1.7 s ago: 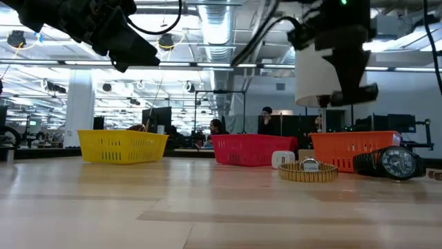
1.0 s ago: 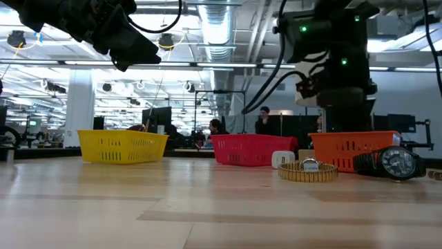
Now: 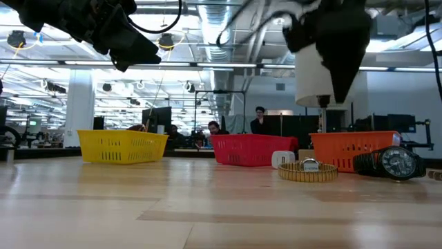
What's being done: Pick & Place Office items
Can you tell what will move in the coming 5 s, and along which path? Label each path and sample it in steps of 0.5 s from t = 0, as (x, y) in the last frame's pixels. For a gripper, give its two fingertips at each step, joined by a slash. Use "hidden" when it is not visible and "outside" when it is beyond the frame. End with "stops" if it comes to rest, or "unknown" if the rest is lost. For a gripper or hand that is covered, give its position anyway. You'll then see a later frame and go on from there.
gold wristwatch: (308, 171) (308, 171) (308, 171) (308, 171) (308, 171) (308, 170) (308, 169) (307, 170) (296, 149) (276, 78) (257, 30)
robot's left gripper: (160, 60)/(157, 52) (160, 61)/(158, 52) (157, 44)/(152, 32) (195, 51)/(190, 39) (201, 32)/(197, 20) (201, 28)/(197, 17) (201, 27)/(197, 16) (201, 27)/(197, 16) (201, 27)/(196, 16) (200, 23)/(195, 10) (200, 25)/(194, 13)
robot's right gripper: (338, 104)/(338, 105) (334, 48)/(329, 60) (349, 36)/(338, 52) (382, 53)/(366, 70) (329, 74)/(314, 87) (323, 171)/(310, 169) (314, 176)/(304, 173) (307, 192)/(302, 187) (306, 192)/(304, 191) (260, 49)/(260, 49) (257, 36)/(257, 36)

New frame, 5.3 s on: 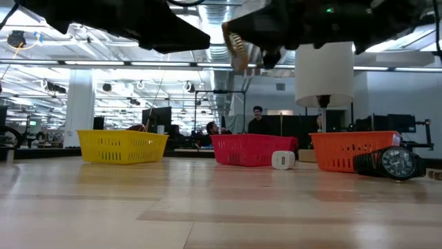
gold wristwatch: (235, 47) (215, 46) (207, 45) (184, 65) (151, 98) (124, 124) hidden hidden hidden hidden hidden
white USB charger: (283, 160) (283, 160) (283, 160) (283, 160) (283, 160) (283, 160) (283, 160) (283, 160) (283, 160) (283, 160) (309, 160)
robot's left gripper: (210, 45)/(210, 41) (213, 36)/(214, 31) (214, 33)/(214, 33) (205, 61)/(205, 61) (145, 104)/(146, 104) (127, 126)/(127, 126) (128, 124)/(131, 124) (131, 123)/(134, 122) (132, 122)/(135, 122) (133, 122)/(136, 121) (135, 120)/(138, 119)
robot's right gripper: (228, 26)/(228, 27) (205, 27)/(205, 27) (205, 28)/(205, 32) (221, 71)/(221, 80) (227, 85)/(227, 93) (226, 84)/(226, 92) (226, 85)/(226, 93) (232, 92)/(232, 103) (281, 113)/(269, 118) (286, 124)/(270, 125) (290, 159)/(273, 157)

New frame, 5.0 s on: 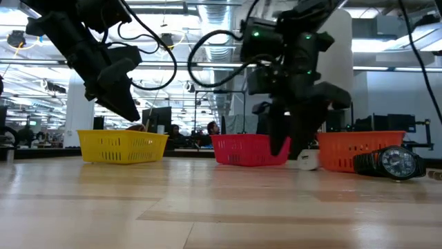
white USB charger: (309, 160) (311, 160) (312, 160) (312, 160) (312, 160) (311, 159) (292, 143) (242, 104) hidden hidden hidden
orange plastic basket: (360, 151) (363, 151) (391, 154) stops
robot's right gripper: (290, 159)/(273, 157) (309, 145)/(288, 146) (354, 142)/(331, 146) (321, 150)/(302, 148) (324, 174)/(304, 170) (318, 170)/(305, 167) (303, 153)/(290, 151) (247, 116)/(241, 113) (263, 142)/(258, 140) (266, 139)/(260, 138) (282, 101)/(278, 102)

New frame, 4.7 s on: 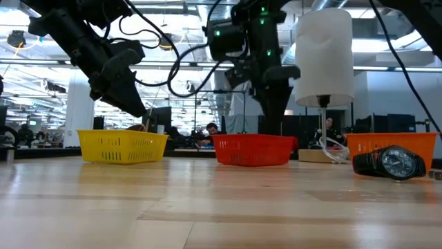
black wristwatch: (389, 163) (389, 163) (389, 163) (389, 163) (389, 163) (389, 163) (389, 163) (389, 163) (385, 159) (348, 125) (311, 91)
robot's left gripper: (142, 116)/(145, 114) (142, 116)/(145, 114) (142, 115)/(146, 113) (145, 112)/(149, 110) (147, 111)/(150, 108) (149, 109)/(153, 106) (152, 107)/(155, 103) (153, 105)/(157, 102) (154, 104)/(158, 101) (158, 100)/(162, 97) (161, 97)/(165, 92)
robot's right gripper: (274, 130)/(269, 129) (293, 89)/(288, 92) (360, 55)/(342, 71) outside outside outside (333, 87)/(336, 97) (336, 112)/(348, 118) (358, 150)/(371, 152) (368, 198)/(375, 196) (305, 120)/(305, 121)

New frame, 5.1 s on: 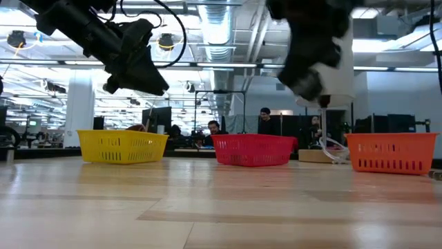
black wristwatch: (301, 82) (292, 36) (288, 58) (263, 75) (223, 66) (209, 61) (197, 40) (194, 48) (176, 83) (135, 112) (115, 122)
robot's left gripper: (163, 94)/(167, 89) (184, 42)/(185, 34) (187, 25)/(188, 16) (188, 28)/(189, 20) (200, 52)/(201, 47) (205, 45)/(204, 40) (206, 43)/(205, 38) (205, 44)/(205, 43) (197, 67)/(197, 66) (156, 94)/(157, 94) (120, 121)/(121, 121)
robot's right gripper: (285, 85)/(286, 86) (270, 5)/(270, 5) (285, 48)/(285, 49) (241, 39)/(241, 40) (204, 35)/(204, 37) (200, 36)/(200, 38) (189, 19)/(189, 20) (190, 29)/(190, 32) (205, 80)/(207, 88) (212, 93)/(214, 100) (212, 90)/(214, 98)

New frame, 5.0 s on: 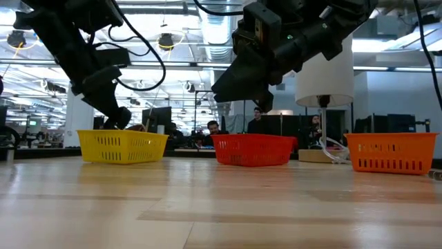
black wristwatch: (115, 122) (119, 134) hidden hidden hidden hidden hidden hidden hidden hidden hidden
metal watch with white tag: (437, 175) (437, 175) (437, 175) (437, 175) (437, 175) (436, 175) (434, 175) (435, 175) (435, 175) (434, 175) (396, 138)
robot's right gripper: (212, 90)/(214, 98) (211, 99)/(214, 106) (245, 113)/(245, 124) (333, 72)/(320, 97) outside outside outside outside outside outside (414, 150)/(392, 151)

